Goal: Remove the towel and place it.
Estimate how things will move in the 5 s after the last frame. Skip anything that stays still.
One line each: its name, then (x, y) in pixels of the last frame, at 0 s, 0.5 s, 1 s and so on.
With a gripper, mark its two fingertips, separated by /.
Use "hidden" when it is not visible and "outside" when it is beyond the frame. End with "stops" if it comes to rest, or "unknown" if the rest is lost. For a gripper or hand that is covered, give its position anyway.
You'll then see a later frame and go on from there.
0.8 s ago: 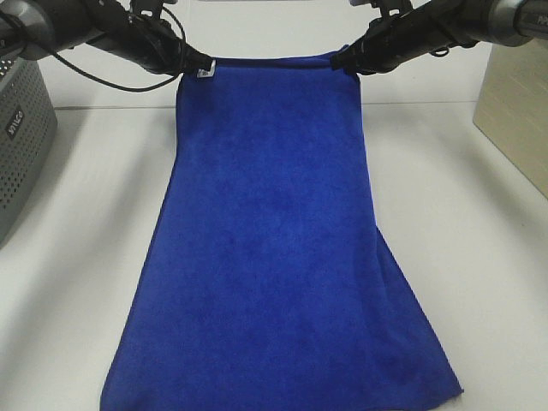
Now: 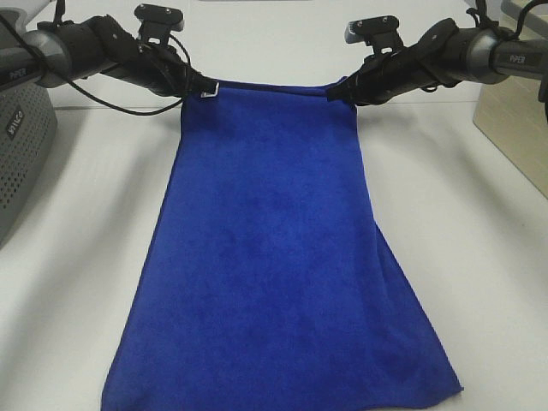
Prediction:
left gripper: (217, 86)/(213, 91) (208, 83)/(192, 85) (200, 80)/(170, 79) (187, 74)/(145, 70) (119, 22)/(78, 16) outside outside outside outside outside outside
right gripper: (326, 92)/(330, 99) (331, 87)/(347, 90) (335, 81)/(363, 80) (343, 73)/(384, 68) (405, 32)/(464, 24) outside outside outside outside outside outside

